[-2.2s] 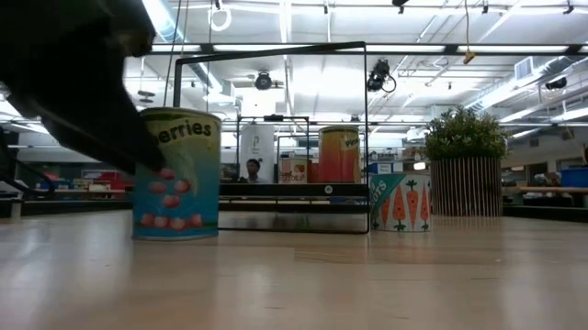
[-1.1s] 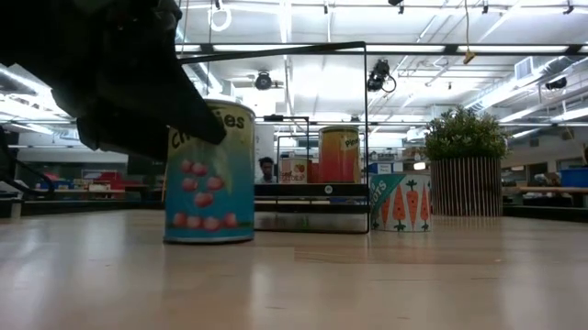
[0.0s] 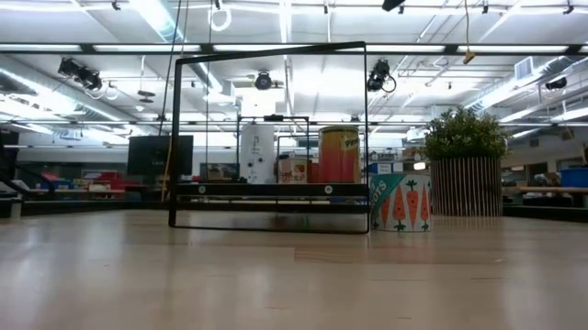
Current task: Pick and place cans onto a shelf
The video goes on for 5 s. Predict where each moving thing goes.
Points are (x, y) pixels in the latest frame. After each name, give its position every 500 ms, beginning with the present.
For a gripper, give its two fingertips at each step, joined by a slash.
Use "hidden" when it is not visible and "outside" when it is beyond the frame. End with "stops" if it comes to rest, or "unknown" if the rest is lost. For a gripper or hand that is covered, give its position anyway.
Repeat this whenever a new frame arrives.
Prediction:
blue cherries can: hidden (277, 64) (277, 135) (282, 156) (282, 154) (283, 153) (284, 153) (288, 153) (289, 159) stops
robot's left gripper: outside (259, 61)/(276, 29) (266, 138)/(280, 124) (272, 153)/(286, 142) (273, 152)/(287, 137) (272, 152)/(282, 138) (275, 151)/(285, 137) (279, 147)/(289, 133) (269, 155)/(285, 134) (254, 148)/(276, 128) (245, 128)/(273, 102)
robot's right gripper: outside/(386, 11) outside/(385, 14) outside/(386, 12) outside/(387, 13) outside/(387, 13) outside/(385, 12) outside outside outside outside outside

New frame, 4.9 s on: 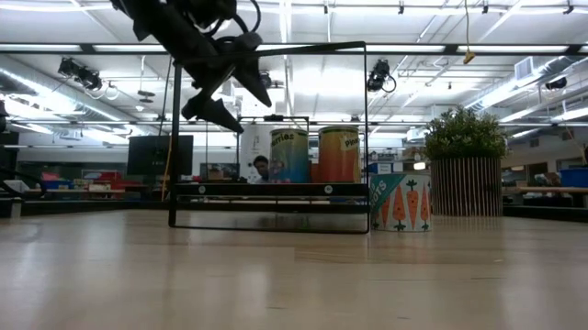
robot's left gripper: (244, 129)/(270, 105) (252, 123)/(279, 96) (256, 119)/(280, 92) (252, 118)/(274, 111) (264, 131)/(290, 115) (258, 140)/(278, 129) (262, 139)/(275, 131) (267, 136)/(273, 131) (272, 131)/(274, 131) (272, 115)/(274, 114) (251, 126)/(252, 124)

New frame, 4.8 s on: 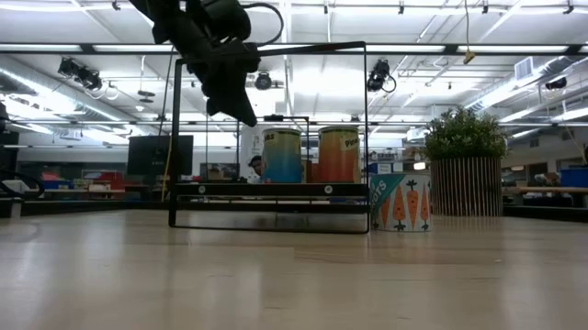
green and pink can: hidden hidden hidden hidden hidden hidden hidden hidden (461, 96) (366, 100) (347, 135)
robot's left gripper: (255, 122)/(256, 121) (253, 144)/(253, 143) (267, 140)/(268, 139) (265, 88)/(265, 85) (259, 58)/(265, 34) (252, 44)/(259, 7) (252, 43)/(259, 8) (251, 25)/outside outside outside (184, 2)/outside
robot's right gripper: outside outside outside outside (552, 71)/(540, 102) outside outside outside (450, 78)/(463, 98) (342, 82)/(355, 102) (329, 121)/(343, 135)

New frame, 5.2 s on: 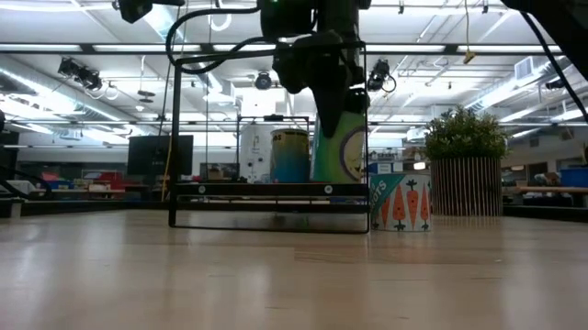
carrots can: (401, 203) (401, 203) (401, 203) (401, 203) (401, 203) (401, 203) (401, 203) (401, 203) (401, 203) (400, 202) (398, 187)
robot's right gripper: (329, 134)/(344, 147) (331, 137)/(344, 146) (335, 141)/(347, 143) (329, 136)/(338, 134) (326, 135)/(333, 127) (328, 78)/(338, 80) (349, 17)/(354, 49) (449, 135)/(438, 151) (438, 176)/(433, 192) (397, 204)/(400, 213) (385, 198)/(390, 209)

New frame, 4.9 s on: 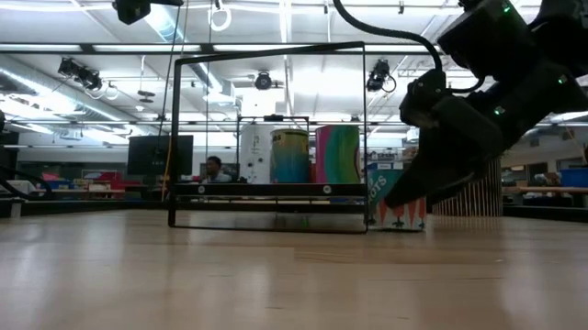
carrots can: (397, 200) (403, 134) (344, 136) (345, 153) (345, 158) (345, 158) (328, 158) (315, 158) stops
robot's left gripper: (182, 0)/outside (181, 2)/outside (180, 4)/outside outside outside outside outside outside (175, 24)/outside (152, 34)/(147, 1) (159, 69)/(156, 39)
robot's right gripper: (384, 204)/(390, 213) (395, 141)/(400, 157) (332, 136)/(343, 154) (328, 146)/(339, 170) (339, 123)/(346, 147) (383, 119)/(384, 137) (368, 160)/(377, 167) (394, 124)/(406, 145) (402, 53)/(412, 86) (424, 49)/(431, 89) (439, 78)/(446, 118)

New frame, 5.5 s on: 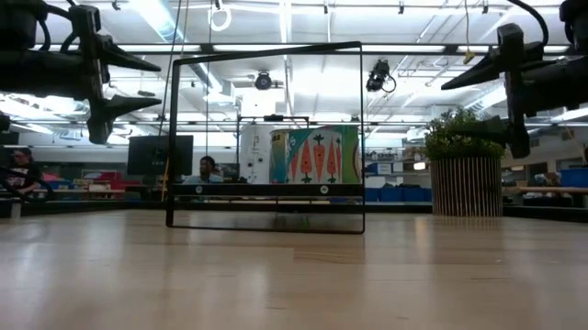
robot's left gripper: (162, 101)/(161, 71) (156, 87)/(140, 71) (157, 81)/(139, 68) stops
robot's right gripper: (438, 92)/(448, 132) (472, 120)/(452, 143) (472, 119)/(452, 142) (467, 72)/(449, 105) (466, 45)/(448, 83) (465, 73)/(448, 105) stops

